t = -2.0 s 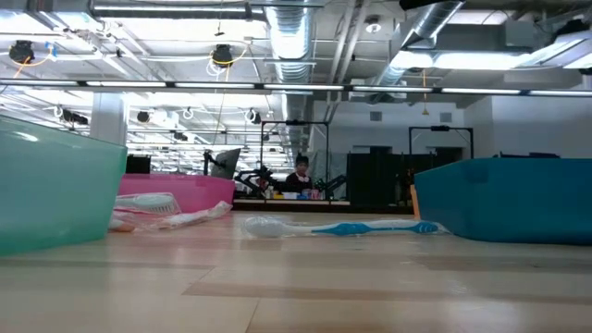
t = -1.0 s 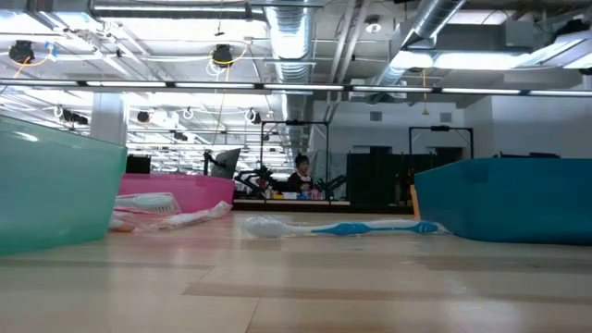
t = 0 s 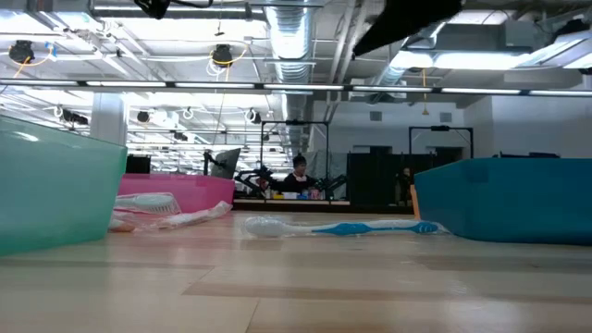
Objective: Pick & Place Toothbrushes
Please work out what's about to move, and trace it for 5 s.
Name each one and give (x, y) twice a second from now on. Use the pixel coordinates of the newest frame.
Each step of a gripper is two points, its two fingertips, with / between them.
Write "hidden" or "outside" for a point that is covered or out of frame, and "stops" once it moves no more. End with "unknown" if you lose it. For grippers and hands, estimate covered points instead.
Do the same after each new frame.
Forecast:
robot's left gripper: outside outside outside outside outside outside outside (192, 36)/(199, 43) stops
robot's right gripper: (360, 48)/(354, 53) (349, 78)/(369, 116) (315, 21)/(364, 85) (293, 114)/(363, 166) (312, 135)/(367, 185) (390, 185)/(408, 196) (379, 169)/(379, 169) (373, 170)/(373, 170) (373, 170)/(373, 170) (390, 172)/(390, 172) (418, 217)/(418, 217)

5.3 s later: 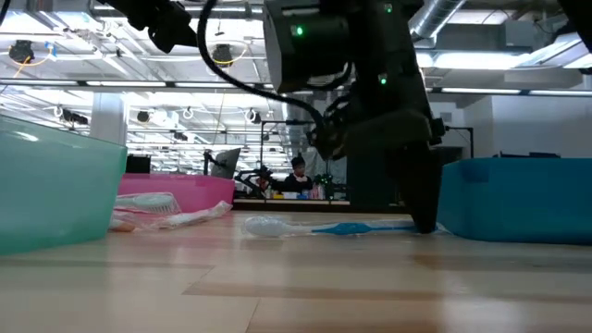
blue and white wrapped toothbrush: (342, 228) (330, 226) (310, 224) (296, 224) (282, 226) (268, 227) (261, 228) (260, 228) (260, 228) (259, 228) (277, 228)
robot's left gripper: (196, 36)/(201, 42) (195, 36)/(201, 42) (196, 35)/(202, 41) (196, 35)/(202, 41) (196, 35)/(202, 41) (196, 35)/(202, 41) (196, 35)/(202, 41) (181, 23)/(188, 30) outside outside outside
robot's right gripper: (427, 235)/(427, 235) (399, 234)/(399, 234) (354, 230)/(354, 230) (326, 228)/(326, 228) (284, 222)/(284, 222) (255, 219)/(255, 219) (243, 218)/(243, 218) (225, 171)/(227, 173) (219, 159)/(236, 171) (241, 197)/(266, 203) (258, 229)/(286, 230)

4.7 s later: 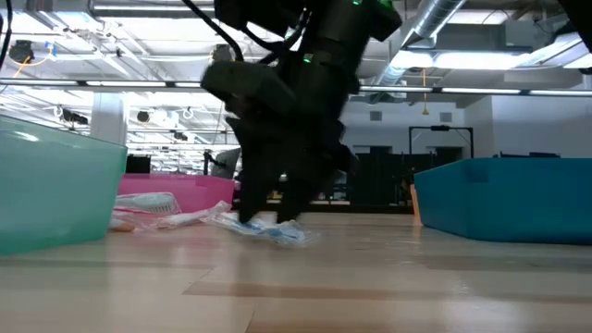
blue and white wrapped toothbrush: (259, 228) (288, 228) (298, 227) (303, 189) (213, 132) (123, 76) (130, 33) (188, 21) (205, 44) (202, 51) (199, 55)
robot's left gripper: outside outside outside outside outside outside outside outside outside (144, 22)/(113, 1) (160, 43)/(130, 27)
robot's right gripper: (242, 222)/(274, 228) (282, 239)/(303, 236) (308, 260)/(311, 250) (308, 199)/(308, 199) (174, 44)/(175, 44) (87, 67)/(88, 68) (103, 4)/(104, 4) (206, 43)/(207, 43) (215, 54)/(216, 54) (212, 60)/(212, 61) (209, 64)/(209, 64)

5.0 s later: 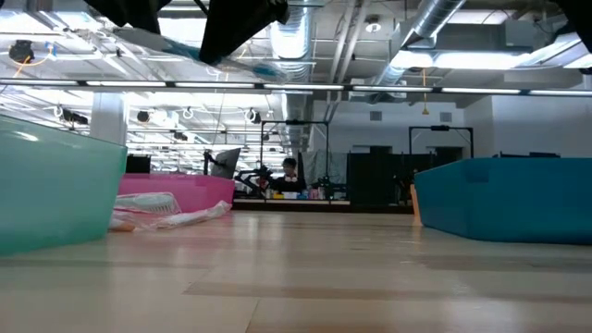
blue and white wrapped toothbrush: (199, 55) (199, 55) (195, 49) (154, 29) (39, 57) hidden hidden hidden hidden hidden hidden
robot's left gripper: (160, 43)/(130, 27) (162, 69)/(139, 59) (152, 64)/(150, 63) (114, 33)/(113, 31) outside outside outside outside (53, 116)/(31, 99) (74, 172)/(72, 171) (57, 176)/(57, 176)
robot's right gripper: (209, 64)/(209, 64) (209, 65)/(209, 65) (208, 64)/(210, 65) (188, 35)/(203, 35) (204, 43)/(213, 31) (213, 52)/(223, 40) (175, 49)/(189, 47) (150, 48)/(171, 47) outside/(120, 16) outside outside

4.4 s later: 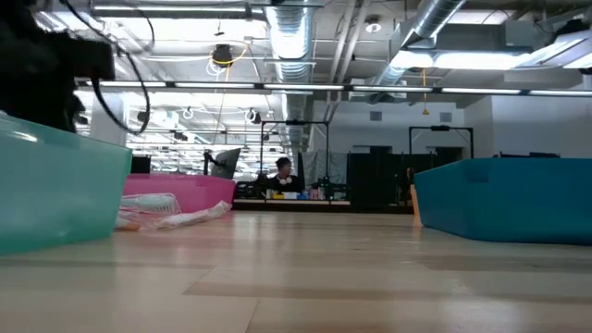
mint green plastic bin: (61, 185) (54, 185) (48, 184) (41, 184) (35, 183) stops
robot's left gripper: (83, 161)/(80, 159) (59, 173)/(59, 173) (10, 201)/(10, 201) outside (92, 113)/(92, 113) (154, 42)/(154, 42) (193, 73)/(193, 73) (204, 85)/(204, 85) (201, 76)/(201, 76) (183, 35)/(183, 35) (169, 29)/(169, 29)
robot's right gripper: outside outside outside outside (167, 10)/(195, 36) (199, 76)/(209, 96) (235, 87)/(240, 97) (242, 111)/(245, 114) (237, 166)/(228, 162) (215, 171)/(201, 160) (215, 203)/(194, 181)

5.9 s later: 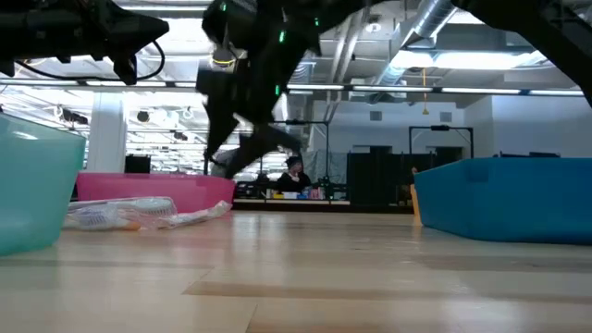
orange and white wrapped toothbrush: (189, 217) (189, 217) (189, 217) (190, 217) (197, 218) (212, 218) (220, 217) (220, 217) (223, 217) (229, 217) (232, 217)
robot's right gripper: (227, 180)/(209, 161) (219, 172)/(194, 157) (217, 195)/(189, 183) (209, 213)/(182, 203) (221, 225)/(195, 218) (244, 229)/(218, 226) (248, 230)/(228, 232) (242, 230)/(220, 230) (232, 232)/(223, 231) (242, 235)/(242, 235) (242, 221)/(242, 221)

